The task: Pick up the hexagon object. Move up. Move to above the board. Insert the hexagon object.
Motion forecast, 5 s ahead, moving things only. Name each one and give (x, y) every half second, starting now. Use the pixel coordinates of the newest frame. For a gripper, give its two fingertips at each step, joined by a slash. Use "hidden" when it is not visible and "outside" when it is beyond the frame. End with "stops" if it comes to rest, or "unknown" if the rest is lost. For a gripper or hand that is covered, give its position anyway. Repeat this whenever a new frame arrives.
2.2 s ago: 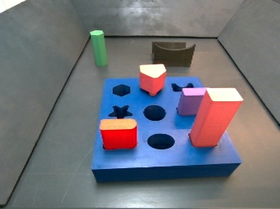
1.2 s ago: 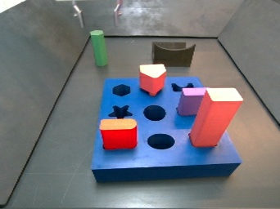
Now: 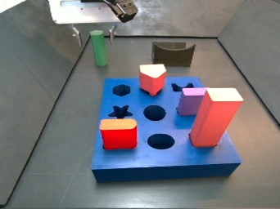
green hexagonal peg: (99, 48) (97, 49) (97, 48) (98, 42) (97, 27) (99, 11) hidden hidden hidden hidden hidden
gripper: (111, 44)/(84, 46) (104, 45)/(92, 46) (104, 45)/(92, 46) (105, 38)/(92, 39) (104, 22)/(91, 23) (106, 2)/(92, 3) outside outside outside outside outside

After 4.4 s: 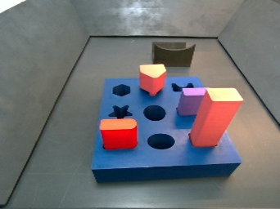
green hexagonal peg: hidden hidden (143, 10) (133, 21) (124, 40) (121, 60) (120, 69) (120, 70) (119, 69) (119, 71) (122, 78)
gripper: outside outside outside (147, 12)/(125, 10) (135, 41)/(115, 40) (132, 58)/(114, 56) (131, 67)/(113, 65) (131, 66)/(113, 64) (130, 65)/(112, 65) (130, 65)/(112, 65) (132, 77)/(116, 76)

